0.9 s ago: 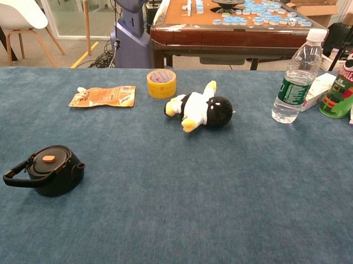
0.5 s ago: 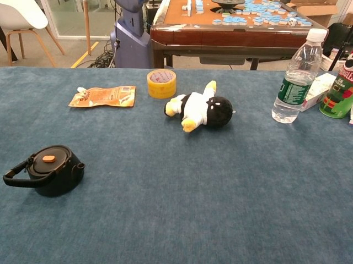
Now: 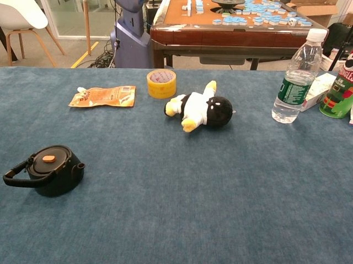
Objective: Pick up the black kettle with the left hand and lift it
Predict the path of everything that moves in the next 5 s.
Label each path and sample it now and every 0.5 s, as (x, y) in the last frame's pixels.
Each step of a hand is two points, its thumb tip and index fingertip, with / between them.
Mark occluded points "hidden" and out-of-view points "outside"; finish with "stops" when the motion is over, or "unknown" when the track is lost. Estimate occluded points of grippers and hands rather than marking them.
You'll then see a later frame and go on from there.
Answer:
black kettle: (53, 171) (53, 171) (53, 171) (52, 171) (51, 163) stops
left robot hand: outside (25, 162)/(40, 137) (52, 173)/(70, 138) (56, 181)/(74, 146) (46, 174)/(65, 140) (43, 168)/(54, 143) (35, 172)/(37, 154) (35, 180)/(32, 164) (37, 184)/(32, 168) (35, 188)/(27, 172) (38, 194)/(29, 178)

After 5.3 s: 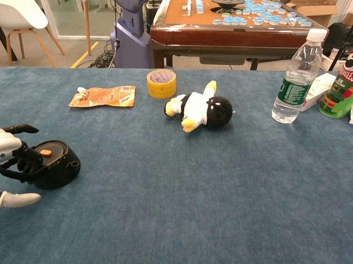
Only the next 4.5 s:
black kettle: (50, 164) (49, 168) (49, 171) (44, 171) (38, 159) (37, 139) (32, 136) (29, 136) (28, 134) (22, 132)
left robot hand: (40, 197)/(30, 182) (44, 202)/(26, 190) (46, 200)/(18, 191) (51, 173)/(16, 168) (56, 133)/(18, 130) (51, 112)/(11, 113) (46, 100)/(8, 104) (42, 98)/(5, 102) (39, 96)/(4, 101) (37, 101)/(3, 101)

